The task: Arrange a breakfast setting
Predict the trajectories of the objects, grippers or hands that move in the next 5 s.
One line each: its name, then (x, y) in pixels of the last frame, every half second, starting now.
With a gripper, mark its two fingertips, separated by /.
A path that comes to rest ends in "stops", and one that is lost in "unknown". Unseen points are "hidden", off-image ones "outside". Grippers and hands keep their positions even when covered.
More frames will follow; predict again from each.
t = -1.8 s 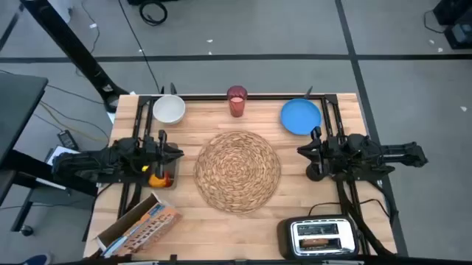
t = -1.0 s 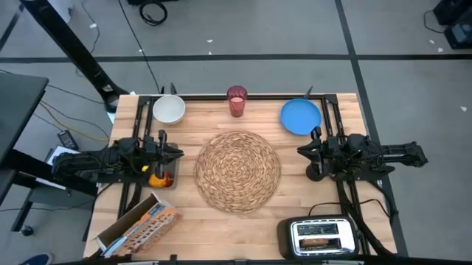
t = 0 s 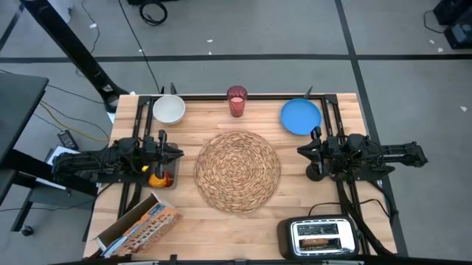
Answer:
blue plate: (300, 116) (300, 116) (300, 116) (300, 116) (300, 116) (300, 116) (299, 116) (296, 116) (293, 116) (237, 158) (221, 191)
robot's left gripper: (185, 153)/(184, 155) (185, 153)/(184, 155) (185, 153)/(184, 155) (185, 153)/(184, 155) (185, 153)/(184, 155) (173, 141)/(172, 142) (157, 127)/(156, 128) (174, 124)/(174, 126) (177, 126)/(177, 128) (187, 142)/(187, 144) (190, 136)/(189, 138)
robot's right gripper: (297, 150)/(296, 148) (297, 150)/(296, 148) (298, 148)/(298, 146) (307, 125)/(307, 125) (291, 117)/(293, 116) (286, 124)/(293, 121) (285, 132)/(291, 129) (292, 127)/(292, 127) (284, 136)/(284, 136) (250, 175)/(249, 175) (241, 204)/(241, 204)

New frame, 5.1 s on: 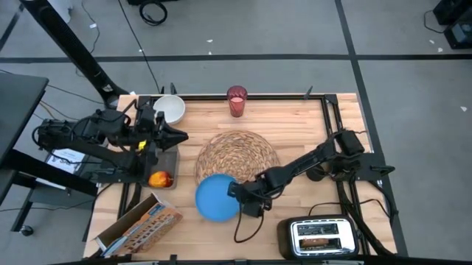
white bowl: (169, 110) (169, 110) (169, 110) (169, 110) (169, 110) (169, 110) (169, 110) (179, 116) (221, 142) (244, 145) (245, 148)
robot's left gripper: (190, 135)/(190, 137) (189, 125)/(189, 127) (188, 117)/(189, 120) (185, 119)/(188, 121) (182, 114)/(190, 117) (177, 115)/(185, 117) (181, 118)/(182, 118) (192, 125)/(193, 126) (233, 160)/(233, 161) (250, 162)/(250, 162) (251, 163)/(251, 163)
robot's right gripper: (240, 203)/(240, 203) (239, 196)/(239, 196) (241, 197)/(239, 197) (251, 193)/(244, 188) (259, 170)/(256, 157) (265, 177)/(264, 164) (262, 170)/(261, 157) (272, 162)/(270, 150) (284, 164)/(282, 151) (300, 169)/(298, 156) (299, 170)/(298, 157)

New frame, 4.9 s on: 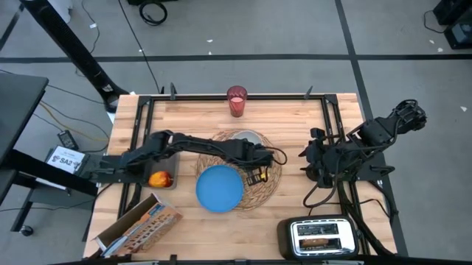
robot's left gripper: (250, 162)/(251, 163) (250, 165)/(251, 165) (246, 164)/(248, 169) (249, 171)/(251, 179) (256, 193)/(256, 204) (251, 206)/(251, 218) (255, 208)/(254, 220) (256, 208)/(256, 220) (257, 205)/(257, 217) (242, 198)/(241, 210) (228, 194)/(228, 206)
robot's right gripper: (299, 170)/(298, 157) (299, 170)/(298, 157) (299, 170)/(298, 157) (298, 169)/(296, 156) (293, 219)/(286, 204) (327, 256)/(322, 240) (320, 249)/(318, 235) (318, 252)/(316, 241) (318, 250)/(317, 245) (319, 249)/(319, 247) (324, 239)/(323, 237)

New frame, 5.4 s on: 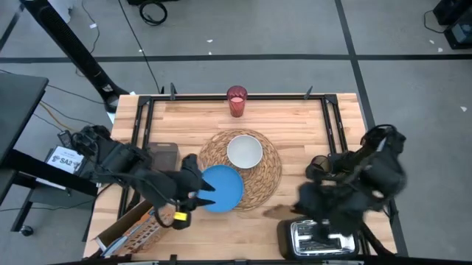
slice of toast: (280, 213) (228, 195) (219, 193) stops
robot's left gripper: (215, 190)/(214, 201) (190, 160)/(189, 171) (183, 152)/(182, 163) (183, 151)/(183, 162) (188, 154)/(188, 164) (176, 173)/(177, 181) (155, 184)/(158, 200) (101, 224)/(109, 235) (103, 227)/(112, 237) (120, 220)/(125, 227) (121, 225)/(121, 225)
robot's right gripper: (288, 210)/(288, 208) (232, 196)/(232, 195) (219, 191)/(219, 191) (222, 195)/(220, 191) (228, 200)/(223, 189) (239, 195)/(238, 181) (250, 204)/(251, 188) (247, 195)/(247, 180) (231, 185)/(230, 170) (233, 187)/(229, 172) (208, 205)/(202, 188)

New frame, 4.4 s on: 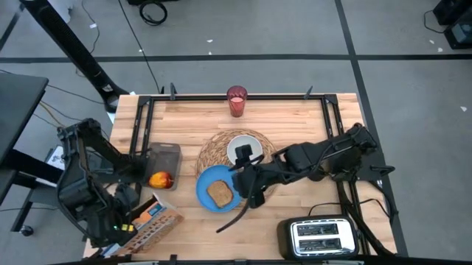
orange Cheerios cereal box: (142, 227) (141, 229) (141, 231) (145, 227) (149, 221) (167, 199) (211, 147) (246, 110) (268, 107) (283, 117) (263, 103)
robot's left gripper: (117, 220)/(123, 229) (122, 223)/(122, 224) (119, 227)/(120, 227) (125, 224)/(125, 224) (134, 217)/(134, 218) (135, 209)/(135, 217) (148, 169)/(143, 182) (195, 138)/(202, 162) (226, 131)/(235, 158) (239, 125)/(246, 154) (242, 121)/(248, 143)
robot's right gripper: (233, 186)/(229, 171) (216, 196)/(211, 178) (194, 230)/(187, 210) (186, 232)/(179, 211) (183, 229)/(177, 214) (201, 223)/(194, 208) (241, 203)/(231, 185) (264, 140)/(260, 119) (279, 145)/(271, 123) (280, 149)/(271, 125) (268, 142)/(262, 115)

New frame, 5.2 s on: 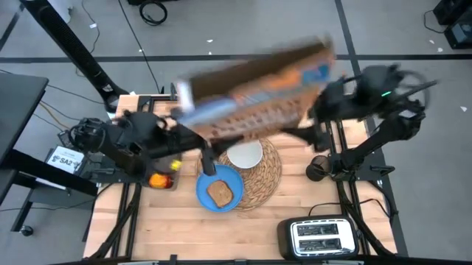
orange Cheerios cereal box: (254, 94) (144, 50) (162, 52) (179, 54) (190, 57) (199, 63) (222, 72) (255, 89) (288, 106) (300, 125) (294, 137)
robot's left gripper: (234, 111)/(240, 134) (194, 71)/(197, 98) (208, 69)/(209, 95) (231, 80)/(233, 105) (235, 80)/(237, 107) (215, 109)/(220, 133) (191, 114)/(197, 134) (179, 118)/(186, 136) (183, 109)/(190, 125) (182, 111)/(190, 126) (187, 118)/(196, 132)
robot's right gripper: (281, 128)/(275, 94) (285, 95)/(281, 62) (262, 101)/(250, 66) (264, 95)/(255, 61) (261, 90)/(255, 62) (275, 89)/(272, 62) (281, 94)/(277, 69) (302, 108)/(299, 91) (320, 129)/(316, 115) (329, 140)/(325, 127) (322, 145)/(320, 131)

